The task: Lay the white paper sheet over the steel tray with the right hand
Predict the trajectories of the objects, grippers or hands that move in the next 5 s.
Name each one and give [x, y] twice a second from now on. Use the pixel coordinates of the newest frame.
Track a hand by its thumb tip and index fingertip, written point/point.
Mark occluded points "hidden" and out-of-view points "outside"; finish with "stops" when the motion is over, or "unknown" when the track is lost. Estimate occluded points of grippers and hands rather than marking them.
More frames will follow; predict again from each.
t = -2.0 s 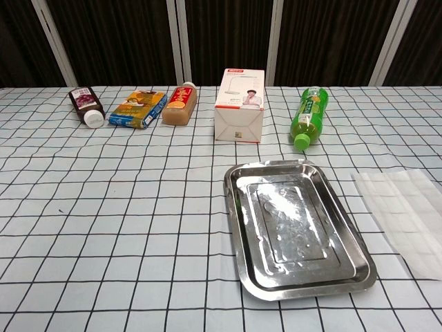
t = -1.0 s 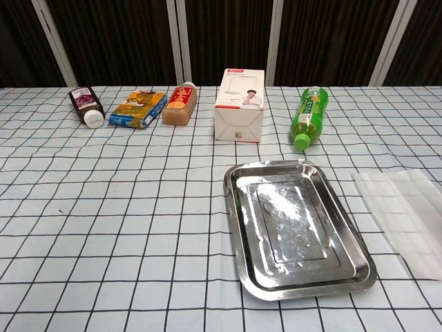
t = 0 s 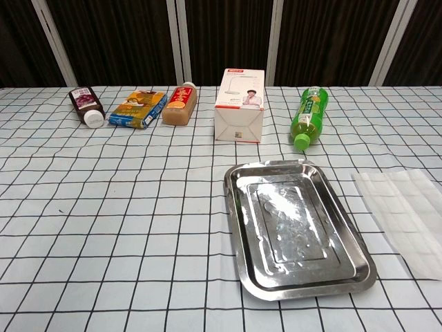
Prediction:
white paper sheet: [418, 220] [418, 220] [411, 214] [409, 213] [405, 206] [398, 199] [388, 186] [366, 159] [339, 174] [334, 173] [315, 200]
right robot hand: outside outside outside outside outside outside outside [435, 98]/[426, 96] [401, 100]/[391, 100] [393, 122]/[384, 121] [374, 191]/[366, 192]

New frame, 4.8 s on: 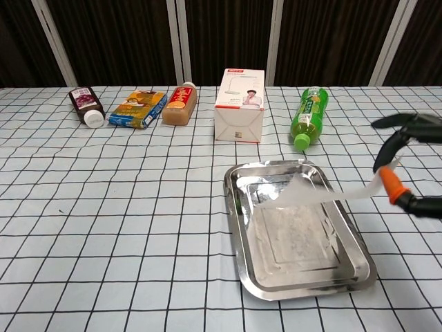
white paper sheet: [322, 193] [306, 210] [300, 218] [294, 219] [293, 222] [295, 225] [301, 224] stops
right robot hand: [383, 169]/[375, 171] [361, 224]/[353, 223] [354, 244]/[348, 244] [338, 250]/[331, 250] [336, 255]/[330, 255] [342, 258]/[336, 257] [350, 257]/[336, 235] [362, 245]/[332, 193] [375, 229]/[332, 188] [368, 242]/[312, 218] [349, 260]/[300, 241]

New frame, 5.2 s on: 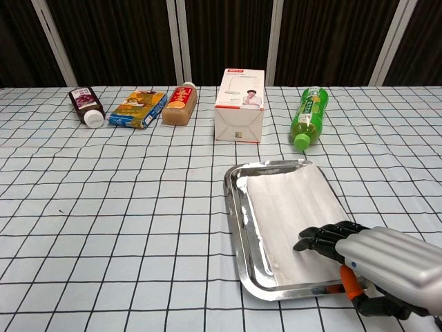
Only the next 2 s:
white paper sheet: [304, 225] [299, 226] [294, 228] stops
right robot hand: [344, 268]/[294, 248] [338, 277]/[289, 258] [330, 282]/[282, 261] [328, 242]/[283, 202] outside

